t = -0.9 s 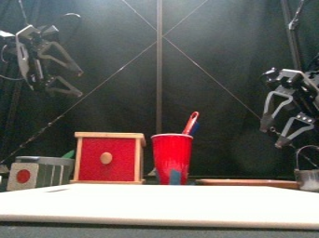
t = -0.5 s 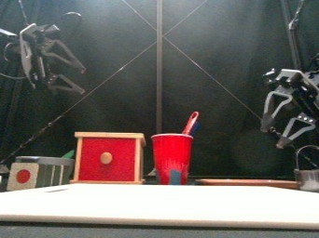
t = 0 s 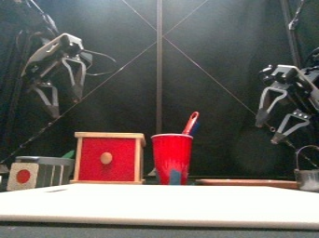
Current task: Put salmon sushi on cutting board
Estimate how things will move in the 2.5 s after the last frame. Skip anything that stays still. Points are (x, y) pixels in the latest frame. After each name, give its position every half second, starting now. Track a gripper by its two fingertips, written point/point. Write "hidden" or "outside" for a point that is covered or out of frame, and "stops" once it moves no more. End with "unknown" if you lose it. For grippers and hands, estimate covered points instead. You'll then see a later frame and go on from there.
salmon sushi toy: hidden hidden hidden hidden (116, 150) (170, 177)
left gripper: (56, 117)/(77, 101) (28, 142)/(37, 138) (7, 167)/(9, 170) (12, 173)/(22, 179) (98, 152)/(135, 154) (151, 183)/(195, 177)
right gripper: (258, 126)/(274, 143) (260, 130)/(275, 145) (261, 133)/(276, 148) (262, 135)/(276, 150) (263, 137)/(277, 151) (266, 141)/(281, 155)

